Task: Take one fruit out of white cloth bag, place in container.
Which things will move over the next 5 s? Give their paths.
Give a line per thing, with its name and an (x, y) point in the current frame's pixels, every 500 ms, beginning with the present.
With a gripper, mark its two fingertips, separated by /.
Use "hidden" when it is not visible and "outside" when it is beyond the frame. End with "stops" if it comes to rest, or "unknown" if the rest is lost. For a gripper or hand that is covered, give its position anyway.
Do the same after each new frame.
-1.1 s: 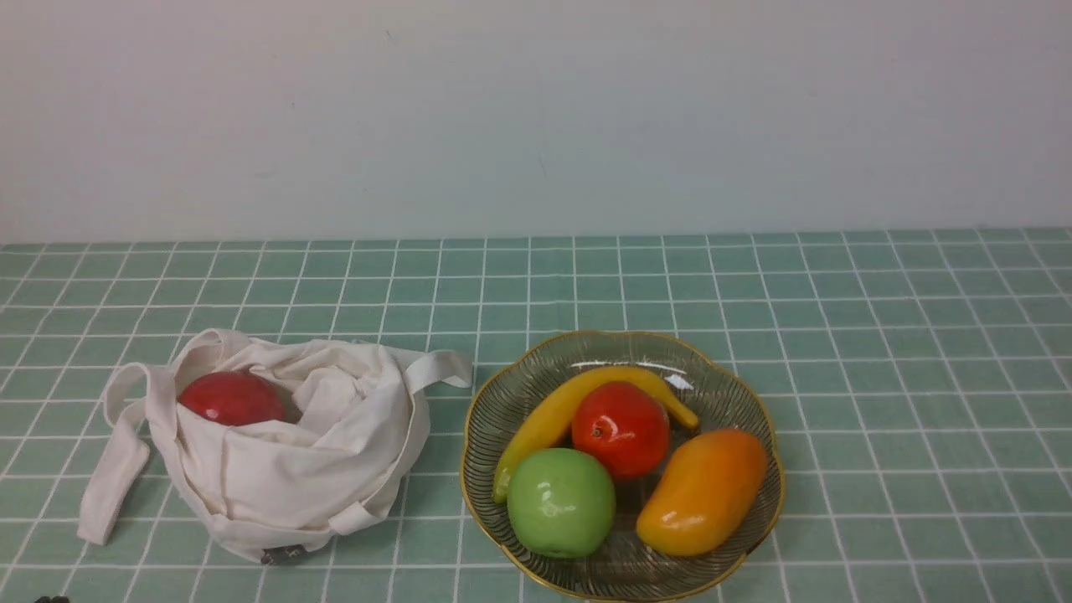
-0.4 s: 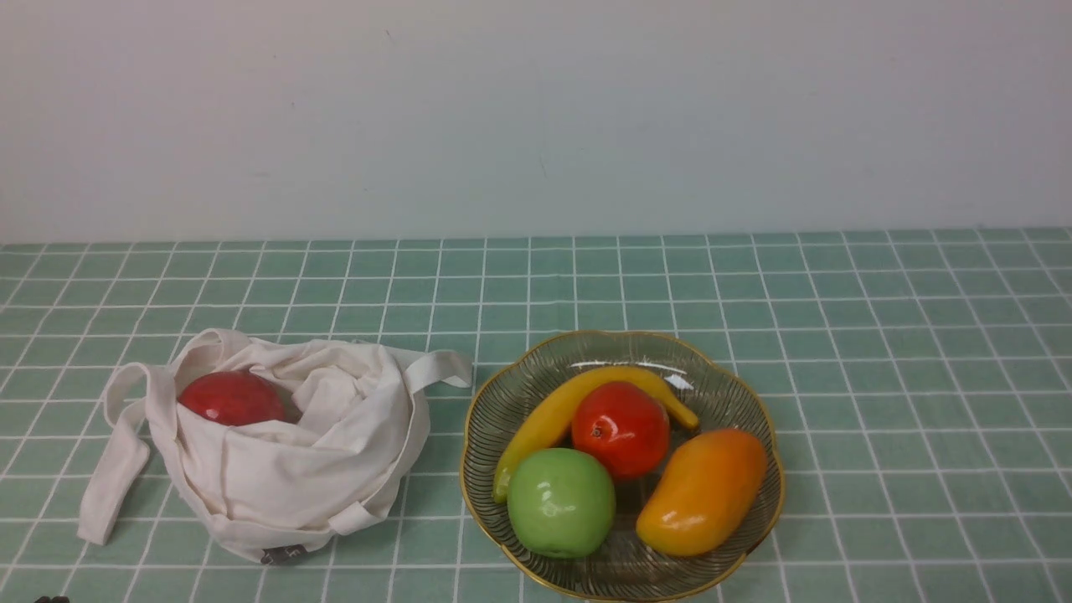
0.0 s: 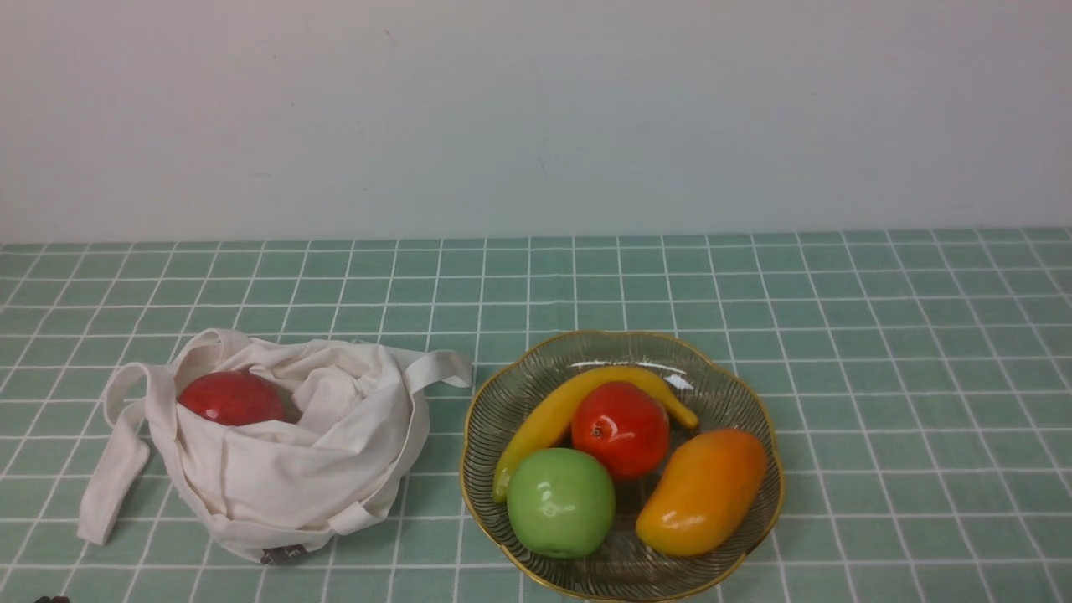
dark red apple: (233, 417) (233, 417) (233, 417) (233, 417) (233, 417) (232, 418) (230, 418) (230, 392) (365, 358) (569, 425) (644, 504)
robot's left gripper: outside (42, 543)/(42, 543) outside (124, 361)/(124, 361) (197, 334)/(216, 339) (200, 377)/(268, 400) (201, 383)/(260, 406) (198, 351)/(260, 380) (275, 293)/(340, 332) (573, 371)/(639, 418) (623, 447)/(684, 498)

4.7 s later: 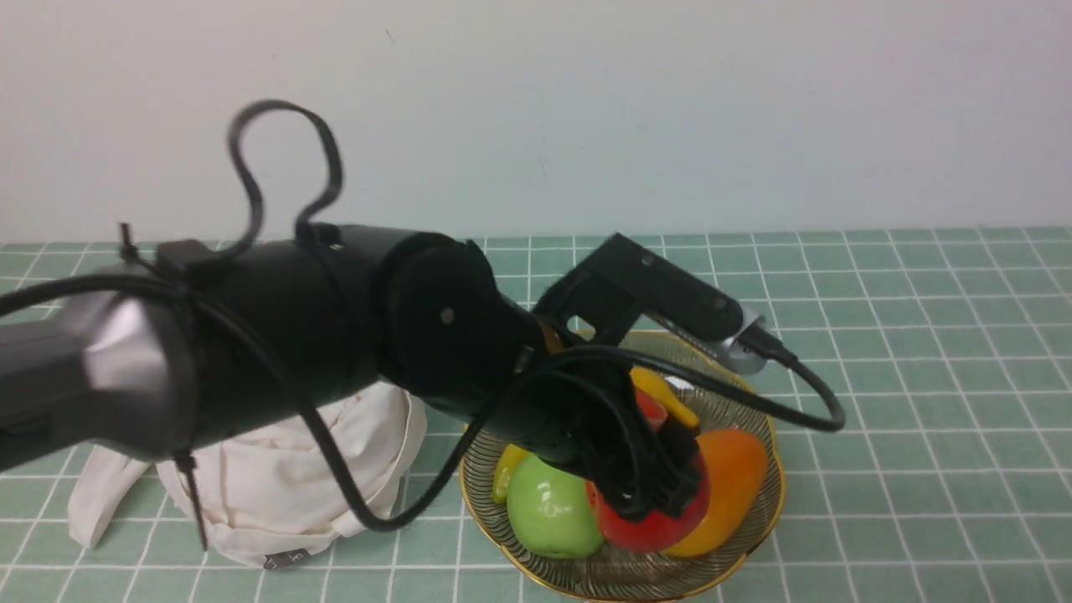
dark red apple: (648, 494) (641, 513) (633, 531) stops
green apple: (561, 502) (548, 497) (534, 491) stops
orange mango: (702, 492) (709, 484) (717, 476) stops
robot's left gripper: (621, 429)/(686, 482) (620, 451)/(679, 502) (607, 413)/(677, 474) (505, 215)/(509, 217) (9, 149)/(9, 149) outside (18, 391)/(18, 391) outside stops

